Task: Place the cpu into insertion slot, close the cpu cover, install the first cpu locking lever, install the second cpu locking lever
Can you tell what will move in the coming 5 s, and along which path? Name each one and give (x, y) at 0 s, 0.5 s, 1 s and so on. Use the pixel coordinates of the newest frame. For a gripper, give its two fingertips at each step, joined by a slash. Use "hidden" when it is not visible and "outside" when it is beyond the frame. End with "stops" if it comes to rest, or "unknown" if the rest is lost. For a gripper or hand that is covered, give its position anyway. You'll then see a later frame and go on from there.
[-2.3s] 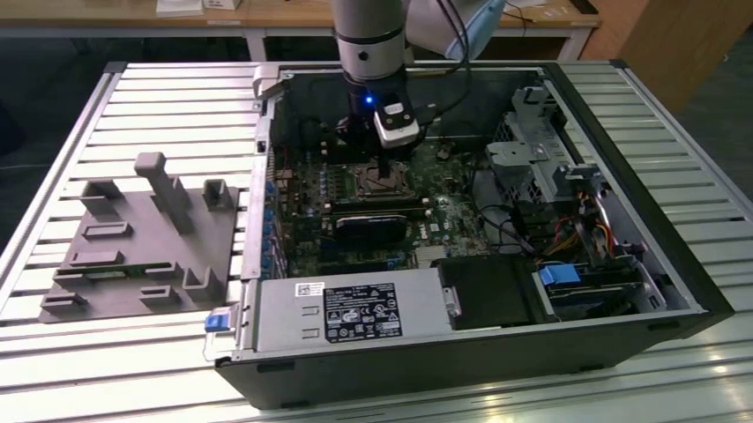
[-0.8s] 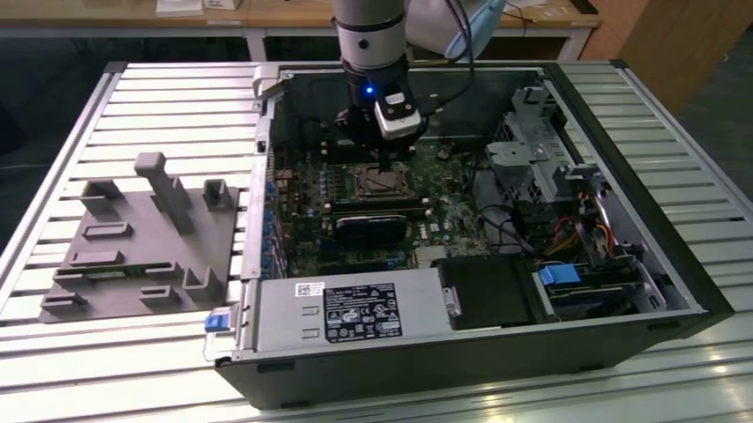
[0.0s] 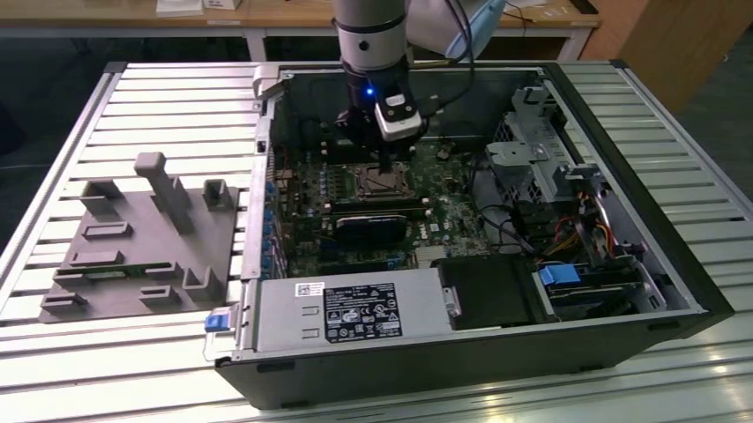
gripper: (387, 173)/(387, 173) (388, 176)/(388, 176) (388, 177)/(388, 177) (388, 179)/(388, 179) (389, 177)/(389, 177) (389, 176)/(389, 176) (390, 180)/(390, 180) (391, 186)/(391, 186) (391, 187)/(391, 187) (383, 189)/(383, 189) (381, 189)/(381, 189)

